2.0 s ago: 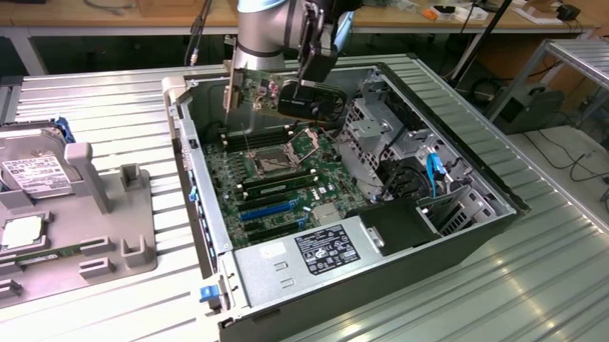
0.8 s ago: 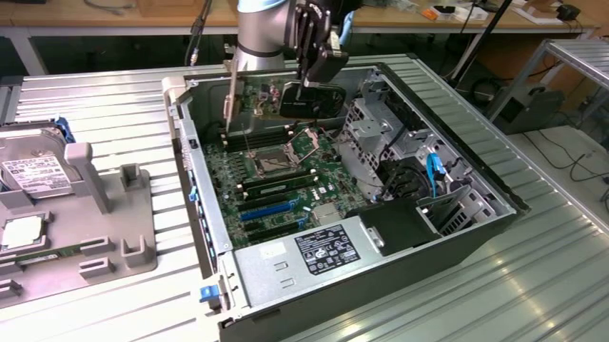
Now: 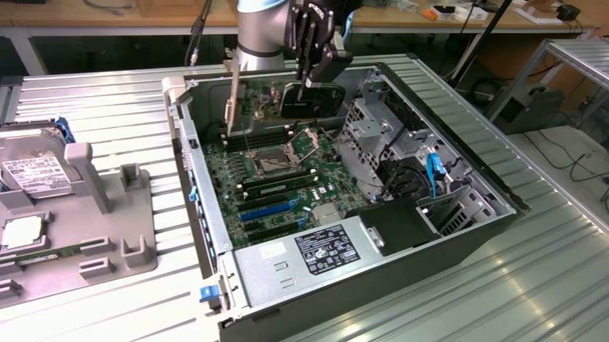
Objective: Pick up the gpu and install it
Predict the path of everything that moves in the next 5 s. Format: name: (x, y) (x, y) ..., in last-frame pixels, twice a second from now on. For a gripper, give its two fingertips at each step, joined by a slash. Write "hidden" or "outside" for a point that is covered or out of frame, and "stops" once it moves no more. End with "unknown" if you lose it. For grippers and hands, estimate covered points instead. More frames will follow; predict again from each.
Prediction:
green graphics card with black fan: (288, 101) (288, 101) (288, 102) (288, 103) (288, 103) (289, 104) (290, 104) (292, 107) (294, 110) stops

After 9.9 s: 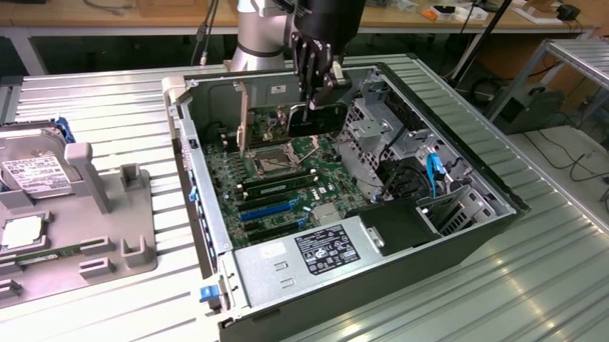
green graphics card with black fan: (293, 123) (293, 125) (292, 126) (292, 127) (292, 128) (292, 129) (292, 129) (292, 131) (291, 132) (291, 134) (290, 138)
gripper: (304, 109)/(309, 116) (304, 110)/(309, 117) (304, 111)/(308, 118) (304, 112)/(308, 119) (303, 113)/(308, 121) (303, 114)/(308, 121) (303, 115)/(307, 122) (303, 115)/(307, 122) (303, 116)/(307, 123) (302, 121)/(306, 128) (301, 123)/(306, 131)

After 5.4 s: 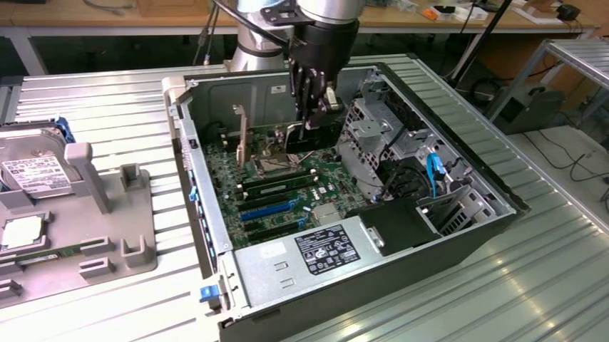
green graphics card with black fan: (289, 142) (287, 147) (285, 153) (285, 160) (285, 167) (284, 172) (282, 175) (281, 178) (279, 181) (278, 183) (275, 186)
gripper: (301, 128)/(305, 135) (300, 132)/(304, 139) (296, 139)/(300, 146) (297, 146)/(301, 154) (299, 154)/(303, 162) (297, 161)/(301, 169) (293, 166)/(297, 174) (289, 171)/(293, 179) stops

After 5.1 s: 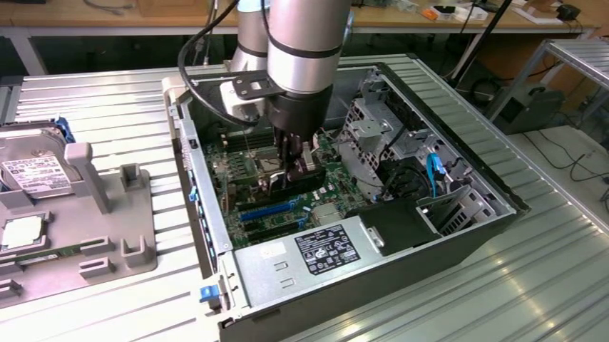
green graphics card with black fan: (274, 187) (270, 191) (268, 194) (267, 196) (266, 197) (265, 198) stops
gripper: (285, 175)/(288, 183) (282, 179)/(286, 187) (280, 181)/(283, 189) (278, 183)/(281, 191) (277, 185)/(280, 193) (275, 186)/(278, 194) stops

